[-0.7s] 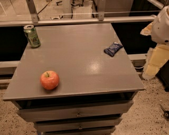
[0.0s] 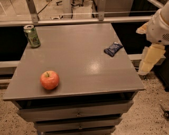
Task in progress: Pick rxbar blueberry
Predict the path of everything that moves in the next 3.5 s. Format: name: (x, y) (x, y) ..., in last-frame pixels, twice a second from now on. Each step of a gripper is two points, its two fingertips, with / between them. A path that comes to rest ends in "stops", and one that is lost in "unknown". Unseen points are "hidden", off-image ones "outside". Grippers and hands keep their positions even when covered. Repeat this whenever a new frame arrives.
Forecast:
blue rxbar snack bar: (113, 49) (113, 49) (113, 49) (113, 49) (113, 49) (112, 49) (110, 47) (105, 43)
robot gripper: (136, 32)/(141, 74) (126, 33)/(134, 68) (116, 35)/(127, 62) (112, 33)/(121, 58) (111, 37)/(117, 56) (110, 42)/(114, 55) (109, 42)/(111, 50) (104, 39)/(106, 43)

